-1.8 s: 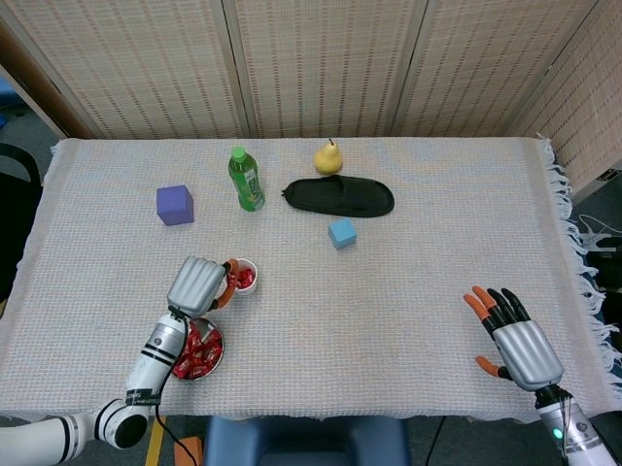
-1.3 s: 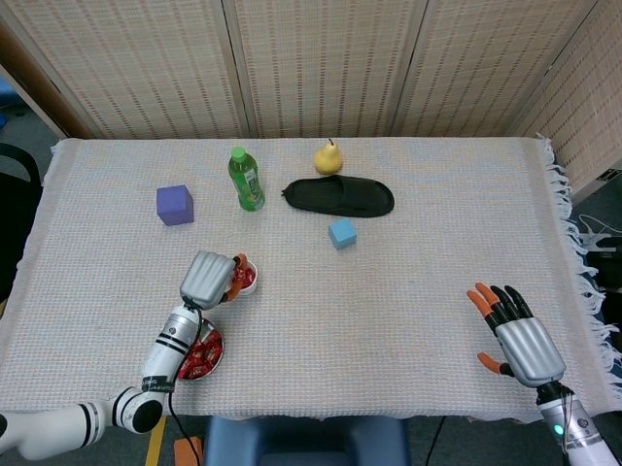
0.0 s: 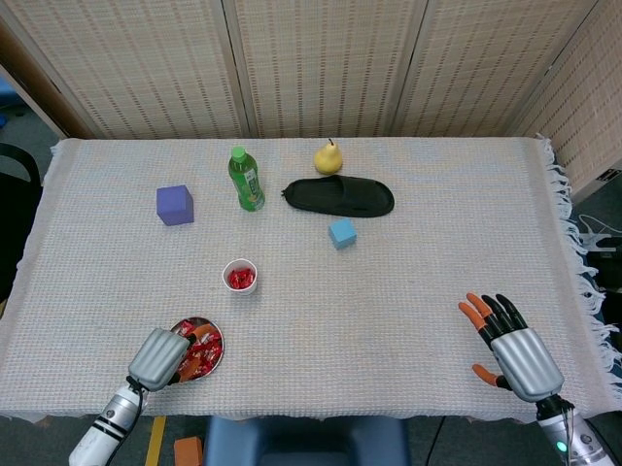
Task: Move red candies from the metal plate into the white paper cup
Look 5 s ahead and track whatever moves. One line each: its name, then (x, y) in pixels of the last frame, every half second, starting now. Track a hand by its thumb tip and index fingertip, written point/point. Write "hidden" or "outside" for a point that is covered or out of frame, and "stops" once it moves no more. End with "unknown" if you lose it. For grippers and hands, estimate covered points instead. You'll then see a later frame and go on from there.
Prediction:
red wrapped candy: hidden (170, 351) (170, 352) (171, 354) (171, 354) (174, 343) (191, 310) (227, 280) (241, 278) stops
left robot hand: (198, 361)/(212, 328) (162, 367)/(175, 339) (161, 365)/(171, 342) (165, 362)/(172, 346) (166, 361)/(172, 347) (172, 349)/(177, 336) (195, 314)/(198, 301) (230, 285)/(233, 272) (242, 283)/(249, 265) (234, 303)/(248, 272) (214, 341)/(230, 309)
right robot hand: (473, 366)/(460, 304) (472, 368)/(458, 306) (472, 368)/(457, 305) (472, 367)/(458, 305) (472, 367)/(458, 305) (473, 367)/(459, 305) (475, 363)/(461, 301) (477, 357)/(466, 295) (478, 356)/(467, 293) (477, 358)/(466, 295) (474, 362)/(462, 300)

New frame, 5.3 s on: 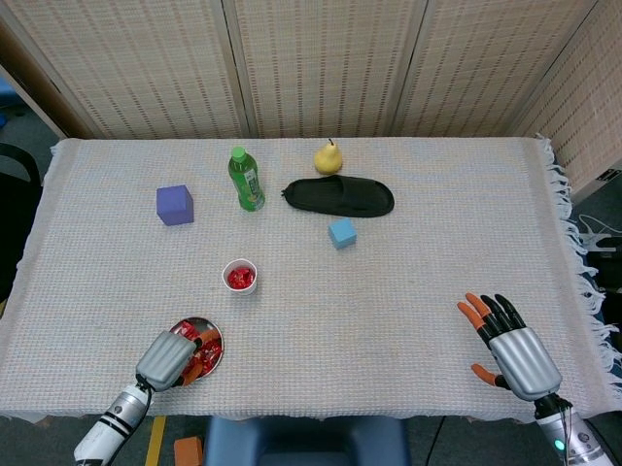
metal plate: (192, 349) (192, 349) (191, 349) (185, 352) (177, 361) stops
red wrapped candy: (211, 340) (213, 341) (211, 340) (205, 343) (196, 351) (186, 349) (185, 349) (182, 350) (180, 351) (185, 339) (205, 308)
red wrapped candy: (196, 351) hidden hidden hidden hidden hidden hidden hidden hidden hidden (176, 360)
left robot hand: (200, 366)/(218, 334) (203, 356)/(219, 327) (201, 353)/(216, 329) (197, 356)/(211, 333) (191, 364)/(203, 341) (181, 360)/(191, 336) (182, 359)/(191, 337) (182, 355)/(186, 338) (182, 354)/(186, 340) (188, 343)/(191, 330) (206, 313)/(210, 300)

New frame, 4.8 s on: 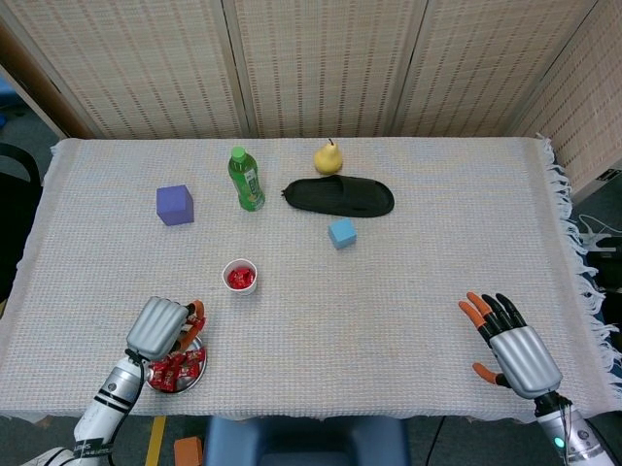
red wrapped candy: (195, 321) (221, 294) (242, 277) stops
left robot hand: (197, 327)/(200, 314) (222, 299)/(226, 286) (241, 282)/(248, 264) (222, 302)/(234, 275) (192, 337)/(204, 306) (174, 357)/(186, 328) (163, 366)/(174, 340) (169, 368)/(181, 346) stops
right robot hand: (473, 364)/(459, 303) (477, 359)/(465, 297) (480, 355)/(470, 292) (478, 356)/(467, 294) (475, 359)/(463, 297) stops

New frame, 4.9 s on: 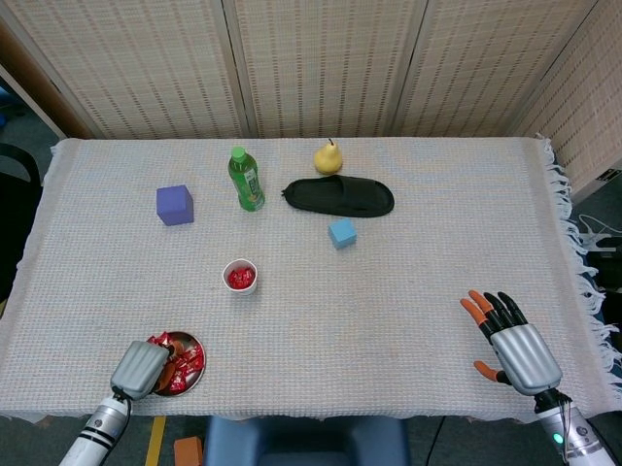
red wrapped candy: (176, 361) (176, 363) (174, 363) (171, 360) (190, 334) (224, 293) (237, 277) stops
left robot hand: (173, 365)/(181, 349) (174, 367)/(181, 353) (174, 369)/(179, 353) (174, 366)/(177, 351) (193, 339)/(195, 325) (224, 298)/(226, 284) (241, 282)/(244, 268) (241, 282)/(250, 263) (230, 314)/(245, 287) (199, 370)/(215, 339) (170, 380)/(183, 350)
right robot hand: (474, 362)/(461, 300) (474, 362)/(461, 300) (474, 363)/(461, 301) (474, 363)/(461, 301) (476, 361)/(463, 298) (478, 356)/(466, 294) (482, 353)/(471, 290) (481, 353)/(471, 290) (478, 357)/(466, 295) (474, 364)/(460, 301) (473, 367)/(458, 305)

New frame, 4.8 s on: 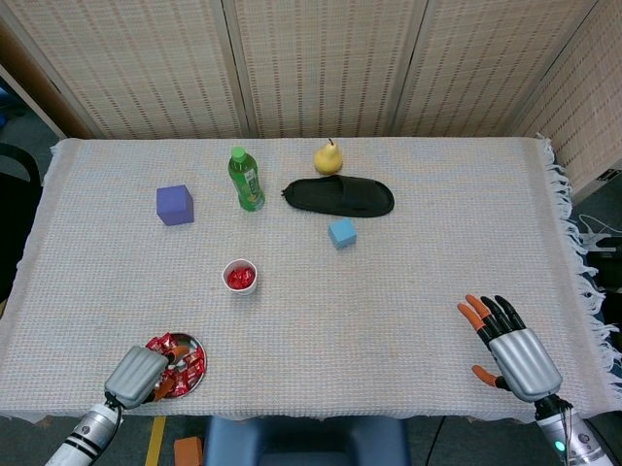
red wrapped candy: (165, 382) (164, 381) (163, 380) (166, 377) (168, 375) (171, 356) (193, 320) (226, 300) (243, 305) stops
red wrapped candy: (165, 370) (165, 367) (164, 365) (164, 364) (163, 363) (165, 350) hidden hidden hidden hidden (176, 314)
left robot hand: (173, 382)/(188, 349) (164, 377)/(177, 351) (159, 375)/(170, 352) (161, 373)/(168, 355) (163, 372)/(168, 356) (170, 357)/(173, 343) (194, 321)/(196, 308) (222, 286)/(224, 274) (223, 289)/(226, 275) (197, 317)/(203, 297) (180, 324)/(187, 302)
right robot hand: (473, 367)/(458, 305) (473, 367)/(458, 305) (472, 367)/(458, 305) (473, 367)/(458, 305) (473, 367)/(459, 305) (474, 366)/(459, 305) (476, 361)/(463, 299) (480, 356)/(468, 293) (481, 355)/(470, 293) (478, 360)/(466, 298) (477, 362)/(464, 300)

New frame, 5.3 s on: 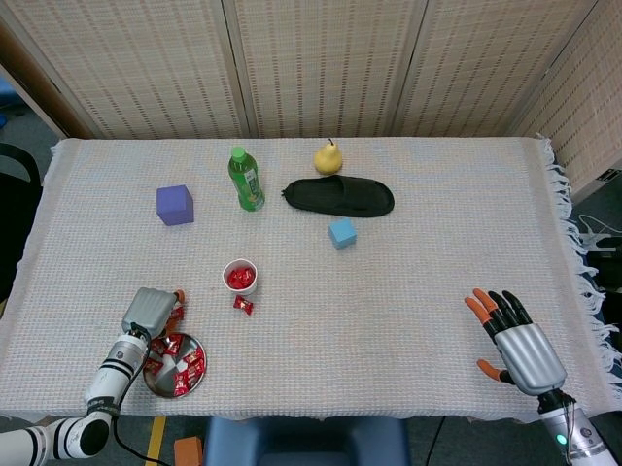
red wrapped candy: (176, 314) (174, 316) (186, 296) (230, 272) (238, 274) stops
left robot hand: (177, 319)/(182, 299) (172, 320)/(176, 304) (184, 302)/(187, 287) (228, 279)/(232, 264) (238, 281)/(245, 262) (236, 296)/(252, 270) (237, 317)/(252, 303) (240, 315)/(255, 305) (242, 310)/(255, 300) (241, 310)/(251, 300) (232, 316)/(241, 302)

